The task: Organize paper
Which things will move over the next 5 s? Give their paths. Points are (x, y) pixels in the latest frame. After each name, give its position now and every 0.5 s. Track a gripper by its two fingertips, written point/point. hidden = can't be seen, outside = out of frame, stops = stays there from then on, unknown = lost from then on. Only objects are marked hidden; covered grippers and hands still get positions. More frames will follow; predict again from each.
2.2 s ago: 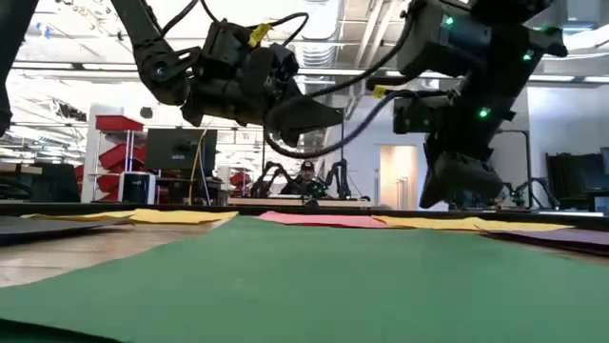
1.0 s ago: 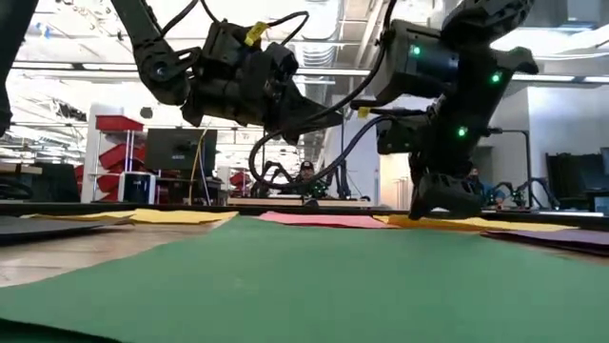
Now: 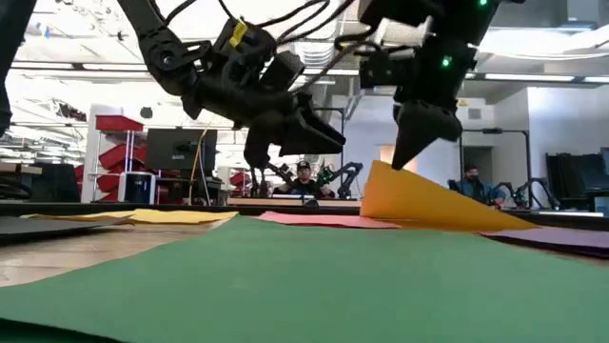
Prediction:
yellow paper sheet: (430, 205) (416, 196) (409, 194) (400, 194) (363, 196) (289, 188) (201, 191) (161, 205) (140, 202) (143, 214) (143, 214)
left gripper: (342, 151)/(345, 141) (348, 147)/(353, 137) (348, 148)/(352, 137) (347, 150)/(348, 145) (326, 158)/(327, 154) (259, 143)/(262, 141) (174, 145)/(178, 143) (119, 174)/(124, 173) (81, 178)/(89, 178) (67, 175)/(90, 175) (166, 179)/(172, 177)
right gripper: (394, 170)/(399, 170) (378, 152)/(383, 152) (365, 144)/(370, 145) (361, 140)/(365, 141) (362, 137)/(367, 138) (369, 129)/(373, 130) stops

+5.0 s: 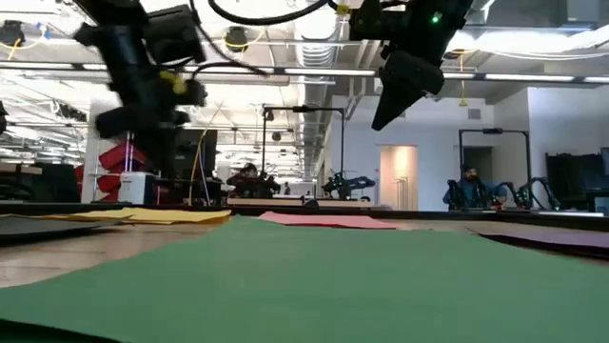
yellow paper sheet: (143, 214) (143, 214) (140, 214) (134, 214) (116, 214) stops
left gripper: (166, 179)/(172, 177) (223, 203)/(229, 200) (223, 216)/(228, 214) (223, 221)/(228, 219) (188, 214)/(192, 212) (204, 186)/(208, 183) (218, 182)/(222, 179) stops
right gripper: (373, 129)/(378, 131) (403, 137)/(408, 138) (412, 132)/(416, 134) (414, 133)/(417, 135) (415, 133)/(419, 135) (427, 147)/(431, 148) (474, 200)/(479, 202) (472, 204)/(478, 206) (471, 209)/(477, 211) (476, 216)/(482, 218) (491, 229)/(499, 231)

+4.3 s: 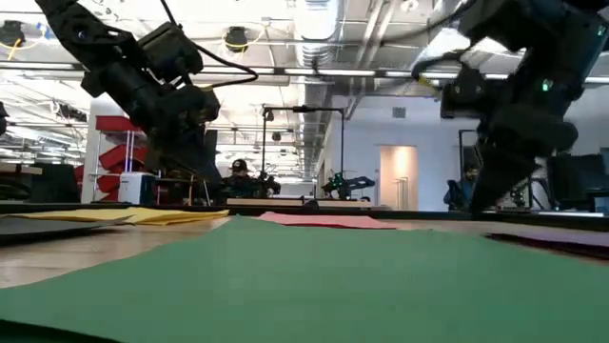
green paper sheet: (325, 284) (325, 284) (325, 284) (325, 284) (325, 284) (325, 284) (325, 284) (325, 284) (319, 285) (312, 287) (308, 288)
left gripper: (219, 185)/(223, 182) (219, 185)/(223, 182) (220, 186)/(224, 183) (220, 186)/(224, 183) (220, 186)/(224, 183) (233, 189)/(237, 186) (249, 193)/(253, 190) (265, 201)/(269, 198) (266, 201)/(270, 198) (267, 202)/(271, 198) (268, 177)/(272, 173)
right gripper: (470, 212)/(476, 213) (485, 224)/(492, 226) (500, 236)/(509, 238) (525, 221)/(537, 223) (536, 242)/(549, 246) (495, 232)/(505, 236) (441, 212)/(449, 215) (393, 200)/(398, 202) (397, 211)/(403, 213) (401, 223)/(409, 225) (401, 205)/(408, 208)

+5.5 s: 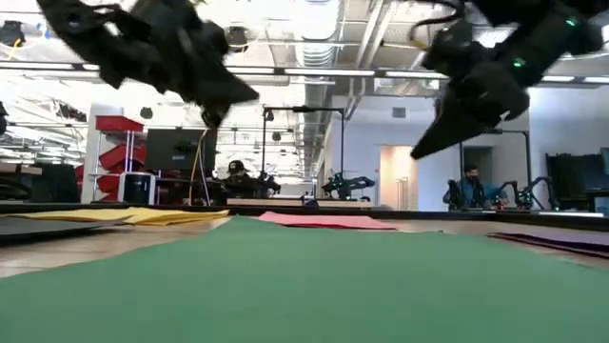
left gripper: (257, 98)/(259, 94) (184, 81)/(185, 77) (171, 88)/(172, 84) (167, 86)/(168, 82) (168, 85)/(169, 81) (170, 86)/(171, 82) (170, 89)/(171, 85) stops
right gripper: (411, 155)/(415, 158) (427, 96)/(429, 100) (451, 119)/(453, 123) (471, 116)/(473, 120) (479, 109)/(481, 113) (471, 102)/(473, 107) (464, 113)/(466, 117) (461, 129)/(463, 133) stops

